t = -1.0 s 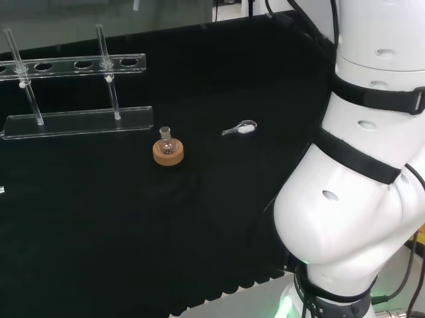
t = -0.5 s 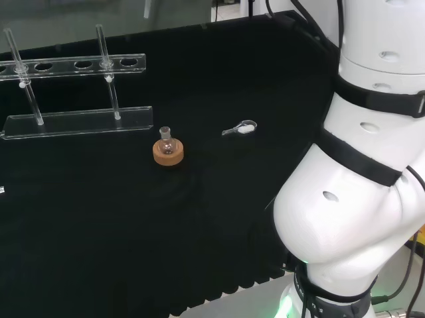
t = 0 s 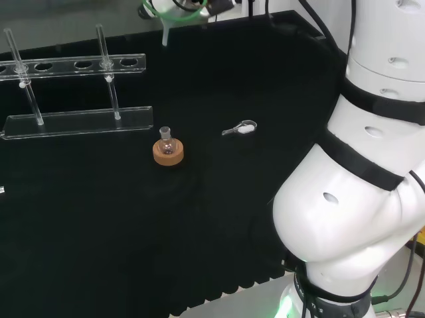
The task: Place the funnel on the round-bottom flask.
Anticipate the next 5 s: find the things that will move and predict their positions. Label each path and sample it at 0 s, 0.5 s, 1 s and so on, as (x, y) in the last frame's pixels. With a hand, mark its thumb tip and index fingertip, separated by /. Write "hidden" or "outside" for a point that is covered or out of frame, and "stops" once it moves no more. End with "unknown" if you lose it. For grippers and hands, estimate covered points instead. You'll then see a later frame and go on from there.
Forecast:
translucent plastic funnel: (167, 23) (181, 51) (181, 66) (173, 79) (168, 97) (158, 105) (160, 104) (166, 104) (166, 108) (167, 112) (170, 116)
robot hand: (144, 13)/(181, 10) (159, 41)/(195, 37) (159, 56)/(194, 52) (152, 66)/(187, 63) (146, 86)/(182, 81) (135, 96)/(172, 89) (138, 98)/(174, 89) (144, 98)/(180, 89) (145, 101)/(180, 91) (146, 105)/(180, 95) (149, 109)/(183, 99)

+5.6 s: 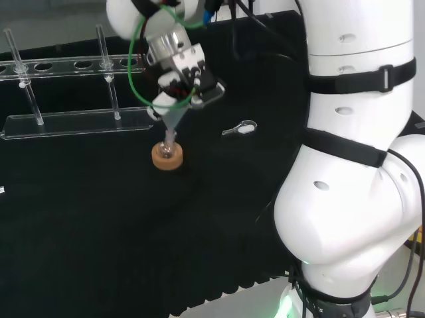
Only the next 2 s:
robot hand: (153, 114)/(187, 105) (151, 118)/(185, 109) (149, 122)/(184, 111) (147, 119)/(186, 110) (145, 113)/(186, 106)

